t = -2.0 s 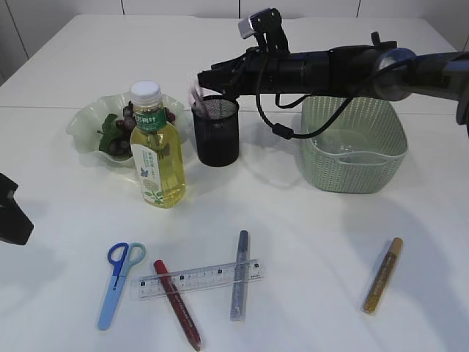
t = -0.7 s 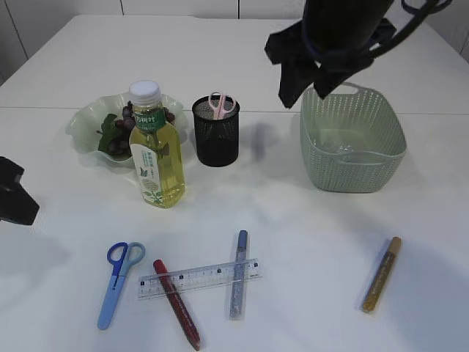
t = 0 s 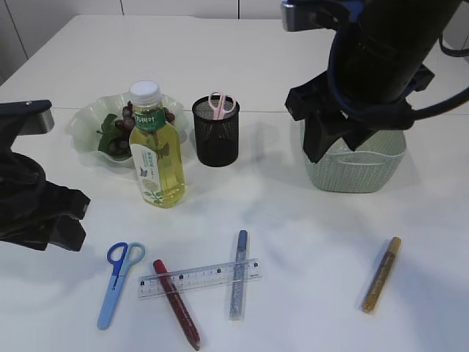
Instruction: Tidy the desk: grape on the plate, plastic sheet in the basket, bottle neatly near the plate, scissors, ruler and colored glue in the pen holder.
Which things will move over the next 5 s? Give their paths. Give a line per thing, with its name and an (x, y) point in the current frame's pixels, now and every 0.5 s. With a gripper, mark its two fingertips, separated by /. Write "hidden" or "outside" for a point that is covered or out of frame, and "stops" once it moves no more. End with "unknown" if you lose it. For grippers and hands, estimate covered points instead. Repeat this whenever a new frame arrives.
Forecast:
blue scissors: (117, 282) (117, 282) (117, 282) (117, 282) (117, 282) (117, 282) (117, 282) (116, 282) (116, 281) (128, 276) (128, 276)
robot's left gripper: (51, 243)/(80, 243) (61, 244)/(88, 244) (75, 262)/(102, 262) (102, 278)/(127, 279) (108, 280)/(133, 281) (104, 275)/(129, 277) (105, 282)/(130, 284) (110, 283)/(121, 284) (110, 284)/(119, 285) (111, 280)/(112, 280) (95, 274)/(125, 283)
robot's right gripper: (312, 154)/(346, 143) (338, 213)/(372, 201) (353, 223)/(388, 209) stops

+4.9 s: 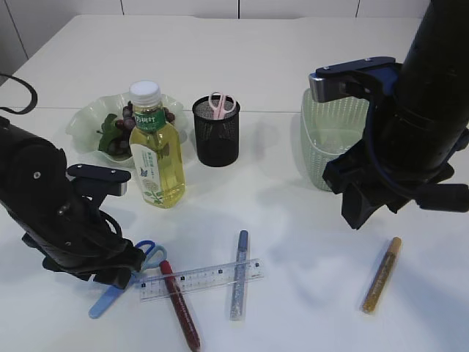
blue scissors: (128, 276) (128, 276) (128, 276) (128, 276) (128, 276) (129, 277) (131, 278) (133, 279) (133, 279) (135, 272) (138, 242)
red glitter glue pen: (180, 306) (180, 306) (180, 306) (180, 306) (180, 306) (181, 308) (184, 313) (186, 316) stops
robot's left gripper: (95, 276)/(125, 282) (103, 269)/(127, 280) (109, 268)/(131, 280) (111, 269)/(132, 282) (109, 282)/(130, 295) (110, 285)/(126, 297) (112, 297)/(122, 307) (112, 300)/(120, 306) (113, 298)/(121, 304) (115, 289)/(122, 295) (118, 261)/(126, 267)

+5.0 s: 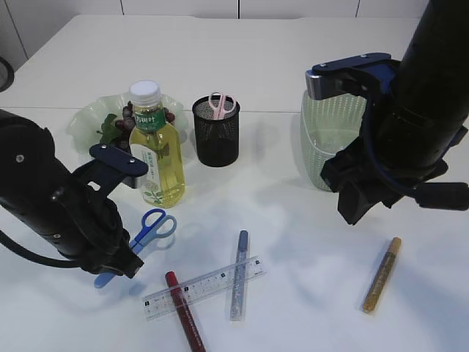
blue scissors: (137, 246) (152, 197) (166, 166) (181, 149) (196, 133) (199, 132) (201, 132) (202, 133) (203, 133) (245, 102) (234, 45)
robot's left gripper: (118, 263)/(126, 269) (130, 215)/(138, 220) (164, 177)/(172, 183) (178, 170)/(187, 176) (176, 157)/(185, 162) (181, 156)/(190, 160) (183, 155)/(193, 159) (184, 154)/(192, 158) (177, 151)/(199, 161) (138, 148)/(172, 161) (60, 167)/(95, 171)
robot's right gripper: (347, 216)/(380, 201) (326, 207)/(359, 195) (261, 162)/(293, 158) (234, 122)/(267, 128) (217, 94)/(248, 108) (208, 81)/(239, 97) (196, 97)/(225, 113) (206, 106)/(210, 109) (207, 106)/(211, 108) (248, 81)/(252, 83) (235, 24)/(238, 25)

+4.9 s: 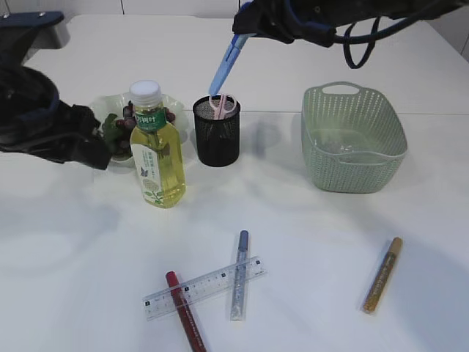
blue scissors: (237, 45) (219, 46) (230, 87) (220, 118) (215, 128) (215, 128) (215, 128) (215, 128) hidden hidden (215, 128)
robot's left gripper: (72, 156)/(106, 161) (39, 197)/(75, 201) (37, 198)/(73, 202) (37, 207)/(72, 210) (34, 214)/(69, 216) outside/(31, 201) outside/(13, 195) outside/(16, 185) outside/(19, 176) outside/(19, 176) outside/(26, 187)
robot's right gripper: (240, 26)/(243, 27) (217, 35)/(220, 36) (234, 73)/(237, 73) (227, 79)/(234, 79) (222, 50)/(245, 53) (270, 80)/(296, 77) (232, 165)/(257, 150) (236, 264)/(241, 228) (205, 281)/(198, 243) (212, 296)/(203, 261) (213, 302)/(204, 269)

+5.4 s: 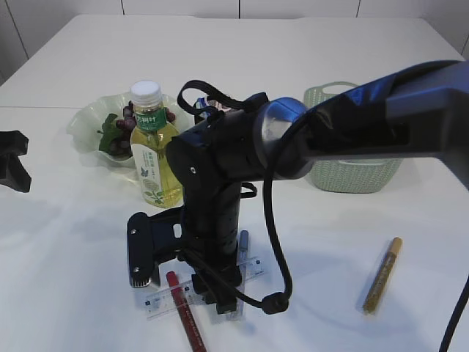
clear plastic ruler: (204, 287) (204, 287) (198, 280) (212, 213) (216, 125) (209, 46) (213, 43) (210, 65) (212, 81) (212, 114) (212, 122)
robot's left gripper: outside/(26, 185) outside/(26, 185) outside/(26, 187) outside/(24, 192) outside/(22, 201) outside/(22, 207) outside/(18, 216) outside/(15, 219) stops
robot's right gripper: (212, 298)/(204, 269) (212, 292)/(206, 272) (207, 292)/(203, 271) (212, 224)/(214, 207) (212, 137)/(218, 127) (209, 36)/(219, 26) (209, 53)/(219, 44) (208, 66)/(217, 57) (209, 82)/(218, 74) (210, 83)/(222, 75) (215, 73)/(228, 69)

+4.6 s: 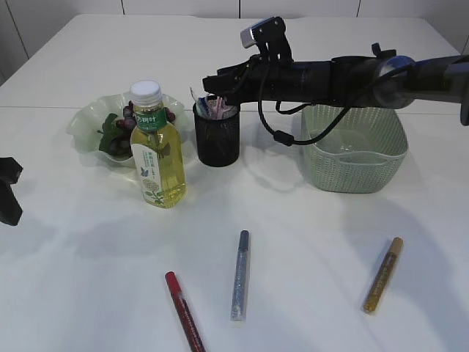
robot's right gripper: (210, 83)/(223, 75) (219, 69)/(233, 65) (257, 70)/(276, 70) (317, 140)/(340, 138) (383, 208)/(412, 204) (376, 195)/(407, 197) (374, 239)/(406, 251) (377, 255)/(409, 266) (370, 260)/(399, 271) (369, 264)/(399, 275) (371, 271)/(398, 282)

